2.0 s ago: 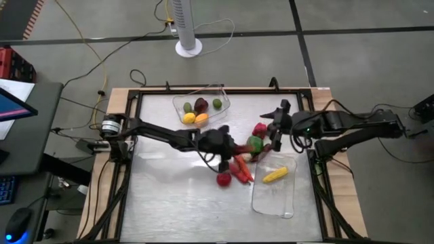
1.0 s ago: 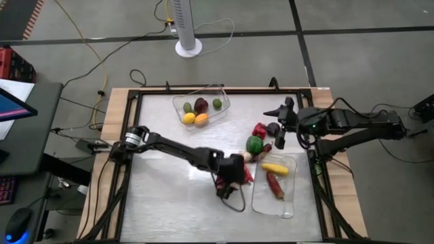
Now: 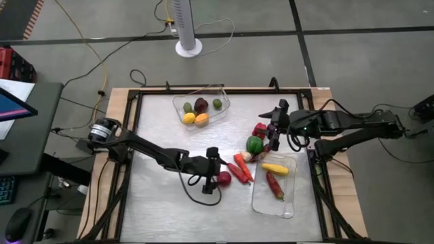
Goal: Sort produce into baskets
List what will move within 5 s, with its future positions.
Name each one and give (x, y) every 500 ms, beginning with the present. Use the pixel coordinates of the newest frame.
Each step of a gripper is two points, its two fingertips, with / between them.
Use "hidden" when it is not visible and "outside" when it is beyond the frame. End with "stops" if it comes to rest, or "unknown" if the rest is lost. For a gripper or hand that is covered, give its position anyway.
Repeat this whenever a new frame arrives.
red apple: (224, 179) (222, 163) (220, 146) (219, 136) hidden hidden hidden (194, 109) stops
robot's left gripper: (229, 164)/(227, 181) (229, 167)/(228, 183) (228, 163)/(227, 176) (212, 111)/(218, 123) (199, 102)/(206, 112) (199, 99)/(207, 113) (226, 138)/(226, 155) (235, 159)/(231, 175) (233, 161)/(231, 171) (232, 161)/(232, 164) (229, 160)/(228, 161)

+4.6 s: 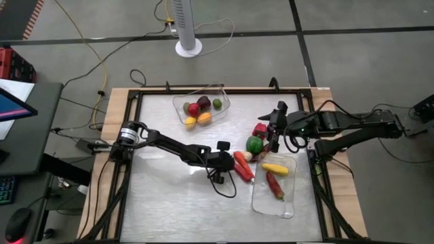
bright red chili pepper: (241, 172) (246, 167) (259, 166) (275, 173) (276, 177) (278, 176) (278, 176) (278, 176) (274, 175) (273, 172) (271, 169)
orange carrot: (243, 163) (243, 164) (243, 164) (243, 164) (242, 165) (240, 166) (256, 167) (266, 169) (260, 190) stops
robot's left gripper: (233, 163)/(232, 165) (229, 156)/(229, 158) (245, 157)/(245, 160) (245, 149)/(242, 163) (240, 151)/(237, 161) (235, 154)/(233, 160) (249, 155)/(247, 162) (261, 153)/(258, 167) (256, 140)/(254, 155) (258, 137)/(256, 154) (253, 139)/(251, 152)

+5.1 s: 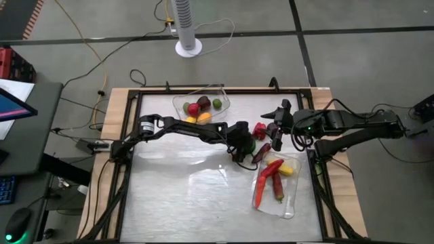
green bell pepper: (247, 145) (243, 153) (246, 158) (262, 169) (276, 180) (275, 186) stops
garlic bulb: hidden hidden hidden hidden hidden hidden (231, 155) (231, 155) (236, 156) (260, 167) (264, 166)
robot's left gripper: (252, 139)/(250, 152) (252, 141)/(247, 154) (254, 151)/(247, 164) (270, 162)/(266, 178) (272, 160)/(268, 179) (254, 156)/(251, 172) (236, 145)/(237, 160) (234, 147)/(235, 158) (241, 152)/(241, 159) (264, 165)/(263, 174) (267, 171)/(262, 185)
robot's right gripper: (257, 129)/(261, 116) (257, 129)/(261, 116) (258, 128)/(262, 115) (263, 118)/(268, 105) (261, 121)/(266, 108) stops

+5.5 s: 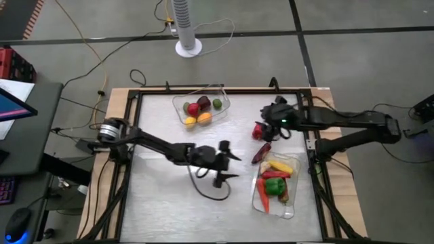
red bell pepper: (260, 131) (260, 131) (259, 133) hidden hidden (262, 163) (269, 164) (274, 165) stops
robot's left gripper: (243, 160)/(240, 174) (223, 148)/(224, 162) (213, 142)/(215, 155) (208, 136)/(211, 149) stops
robot's right gripper: (255, 122)/(261, 111) (251, 130)/(254, 117) (251, 136)/(255, 122) (256, 137)/(260, 124) (255, 134)/(257, 123) (257, 155)/(260, 141) (268, 171)/(273, 155) (270, 136)/(280, 123) (271, 126)/(281, 117) (268, 132)/(278, 124) (269, 135)/(278, 127)

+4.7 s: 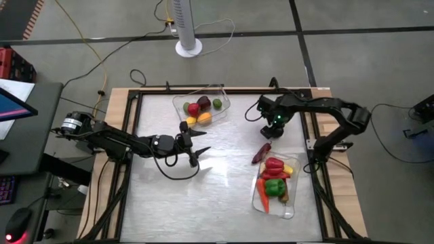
round dark purple vegetable: (276, 130) (275, 130) hidden hidden hidden (265, 174) (265, 174) (265, 174) (265, 174) (267, 174) (270, 175)
robot's left gripper: (207, 134)/(211, 146) (207, 134)/(211, 147) (207, 134)/(211, 147) (207, 134)/(211, 147) (207, 134)/(211, 147) (207, 134)/(211, 147) (201, 130)/(206, 143) (192, 131)/(196, 145) (189, 128)/(194, 141) stops
robot's right gripper: (269, 135)/(279, 126) (270, 136)/(278, 128) (263, 133)/(271, 124) (263, 152)/(270, 141) (266, 169)/(274, 154) (253, 155)/(260, 141) (252, 163)/(254, 149) (251, 168)/(251, 155) (254, 169)/(253, 156) (257, 167)/(257, 154) (256, 158)/(254, 147)

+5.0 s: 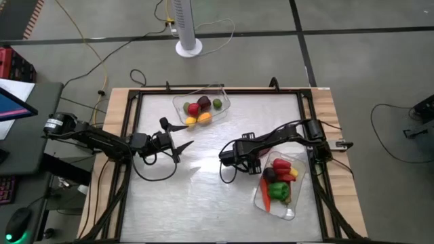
dark maroon chili pepper: (260, 152) (263, 150) (265, 147) (267, 144) (271, 141) (273, 140) hidden hidden (277, 169) stops
robot's left gripper: (189, 127)/(194, 140) (190, 127)/(194, 140) (190, 128)/(194, 141) (190, 128)/(194, 141) (190, 128)/(194, 141) (190, 128)/(194, 141) (190, 131)/(194, 144) (184, 128)/(186, 141) (166, 116)/(171, 126) (161, 112)/(166, 121) (164, 122)/(167, 130)
robot's right gripper: (256, 158)/(254, 147) (254, 155)/(255, 143) (260, 150)/(262, 139) (262, 147)/(264, 141) (266, 140)/(267, 134) (269, 151)/(272, 145) (273, 166)/(276, 159) (275, 156)/(281, 146) (270, 150)/(273, 139) (275, 141)/(276, 131) (275, 142)/(275, 133)

